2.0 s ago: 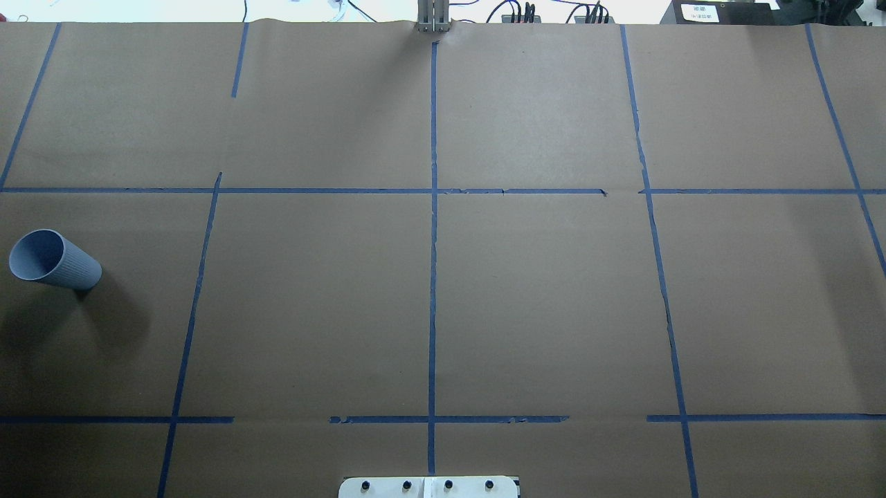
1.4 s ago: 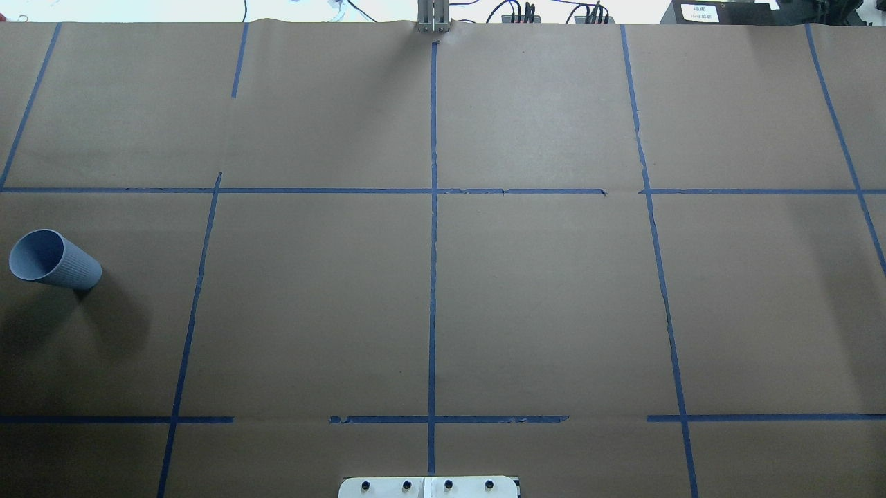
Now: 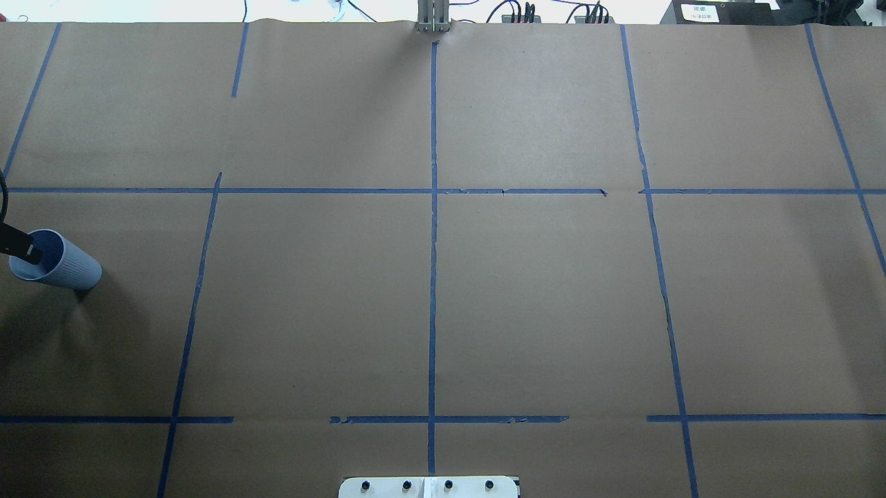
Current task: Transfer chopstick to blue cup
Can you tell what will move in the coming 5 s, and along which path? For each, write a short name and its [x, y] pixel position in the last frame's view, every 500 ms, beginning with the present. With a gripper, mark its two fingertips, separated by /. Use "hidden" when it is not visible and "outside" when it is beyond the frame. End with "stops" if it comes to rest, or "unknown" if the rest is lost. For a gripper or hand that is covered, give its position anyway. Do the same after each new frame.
blue cup: [55, 260] [63, 254] [75, 247] [179, 220] [297, 210] [411, 225] [431, 236] [426, 241] stops
robot's left gripper: outside/[38, 260] [7, 262]/[41, 262] [40, 249]/[43, 249] [84, 203]/[87, 203] [284, 212]/[287, 212] [390, 228]/[392, 228] [405, 238]/[408, 238] [396, 244]/[417, 240] [369, 223]/[424, 211] [290, 211]/[349, 205] [242, 200]/[302, 196]

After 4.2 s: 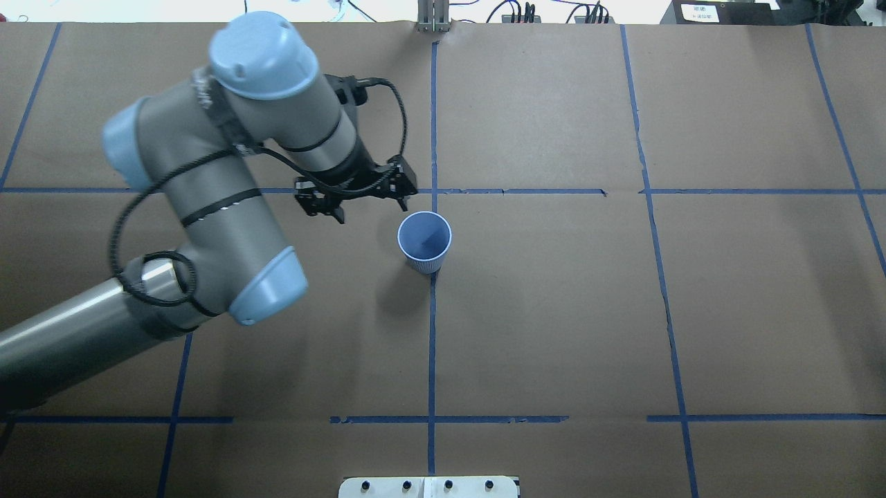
robot's left gripper: [343, 217]/[400, 206] [266, 206]/[325, 201] [231, 198]/[290, 194] [226, 197]/[286, 193] [227, 197]/[286, 193] stops

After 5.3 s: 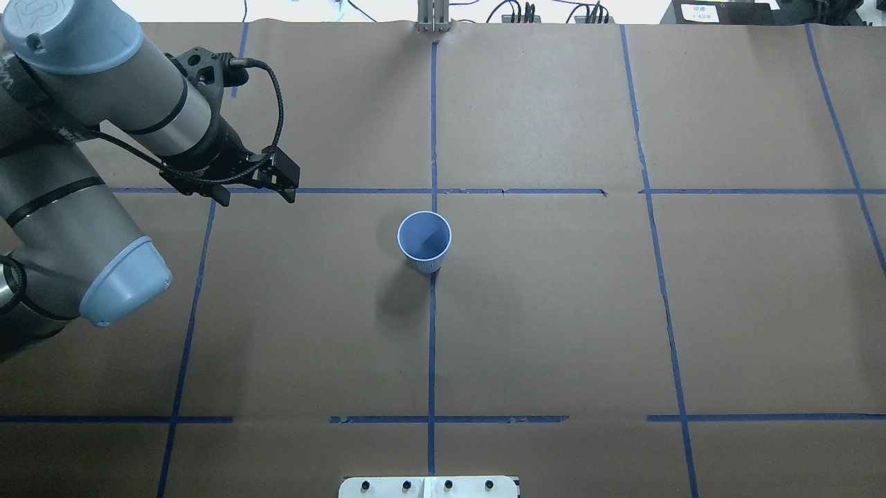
pink chopstick: hidden hidden hidden [717, 58] [613, 83] [514, 109] [424, 138] [413, 182] [412, 202] stops
robot's left gripper: [231, 200]/[291, 197] [195, 185]/[254, 188] [79, 129]/[138, 149] outside/[22, 119] outside outside outside outside outside outside outside
robot's right gripper: outside outside outside outside [567, 3]/[574, 4] [465, 36]/[472, 36] [419, 95]/[425, 95] [408, 145]/[414, 145] [393, 153]/[422, 152] [391, 137]/[458, 136] [580, 75]/[650, 75]

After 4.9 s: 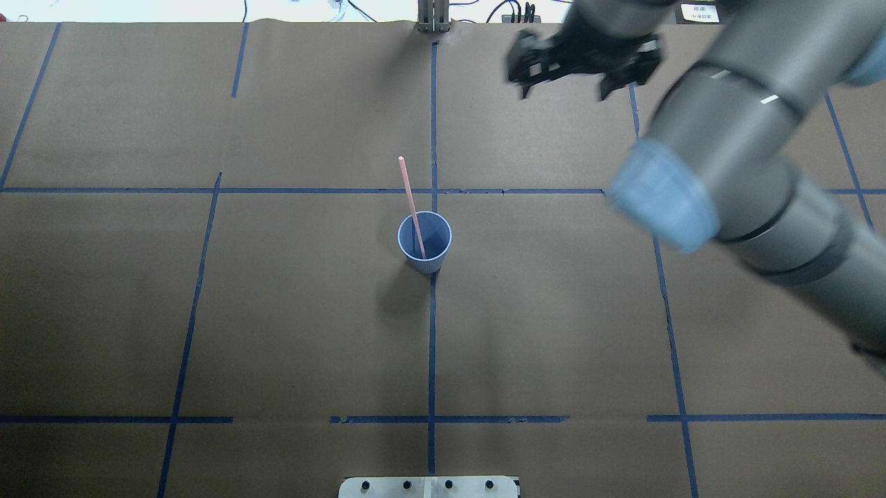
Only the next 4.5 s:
robot's right gripper: [531, 89]/[602, 90] [764, 55]/[830, 50] outside outside outside outside stops

